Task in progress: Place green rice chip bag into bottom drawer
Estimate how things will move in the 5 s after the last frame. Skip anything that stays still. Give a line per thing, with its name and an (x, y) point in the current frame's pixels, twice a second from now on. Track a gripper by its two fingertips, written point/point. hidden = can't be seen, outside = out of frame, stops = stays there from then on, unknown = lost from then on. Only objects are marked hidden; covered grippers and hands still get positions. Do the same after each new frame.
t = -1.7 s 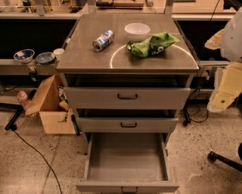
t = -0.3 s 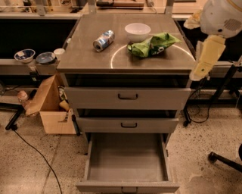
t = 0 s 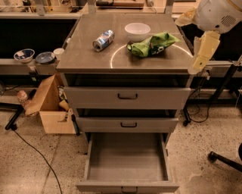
robot gripper: (191, 72)/(176, 23) (190, 70)/(172, 21) (187, 67)/(172, 19) (180, 64)/(170, 15) (169, 57)/(163, 8) (166, 55)/(162, 9) (163, 53)/(160, 10) (161, 56)/(158, 15) (157, 59)/(155, 20) (155, 56)/(152, 28) (153, 53)/(150, 35)

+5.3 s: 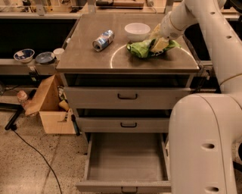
green rice chip bag: (152, 48) (152, 47) (151, 46) (152, 44) (155, 43) (158, 42) (162, 44) (166, 44) (166, 46) stops
robot gripper: (151, 51)/(149, 41) (150, 49)/(149, 41) (149, 49)/(148, 40) (150, 46)/(149, 37) (153, 44)/(151, 35) (158, 44)/(155, 34) (165, 46)/(159, 34) (170, 47)/(163, 34) (170, 49)/(163, 37) (169, 51)/(163, 38) (168, 52)/(163, 39)

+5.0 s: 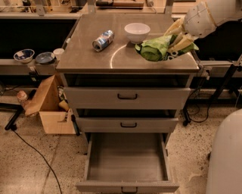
green rice chip bag: (166, 48) (172, 54) (175, 66) (174, 80) (172, 93) (170, 102) (167, 109) (164, 114) (162, 119) (161, 123) (161, 124)
robot gripper: (168, 52)/(163, 39) (174, 57)/(169, 44) (175, 69)/(171, 56) (173, 82)/(170, 71) (170, 95)/(168, 85) (167, 104)/(165, 94) (163, 110)/(161, 101) (160, 115)/(159, 106) (159, 120)/(157, 112) (158, 124)/(156, 116) (157, 125)/(156, 117)

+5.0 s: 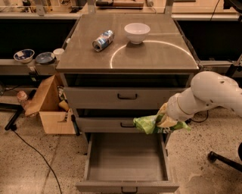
green rice chip bag: (161, 124) (157, 132) (154, 141) (151, 149) (146, 156) (146, 156) (144, 156) (141, 158) (140, 160) (140, 162) (139, 164)
robot gripper: (157, 125)/(156, 117) (154, 134)/(154, 125) (151, 142)/(151, 134) (147, 150)/(147, 143) (143, 158)/(143, 150) (143, 158)/(143, 150) (142, 158)/(142, 151) (138, 159)/(139, 153) (138, 161)/(138, 155) (138, 163)/(138, 157) (138, 164)/(138, 159)

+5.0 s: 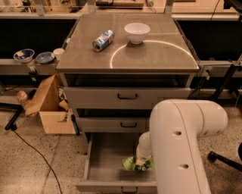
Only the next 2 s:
green rice chip bag: (139, 164) (137, 166) (137, 167) (137, 168) (136, 171)
robot gripper: (138, 164)/(138, 159) (137, 167)/(137, 161) (137, 168)/(137, 162) (137, 169)/(138, 160) (137, 174)/(138, 157)

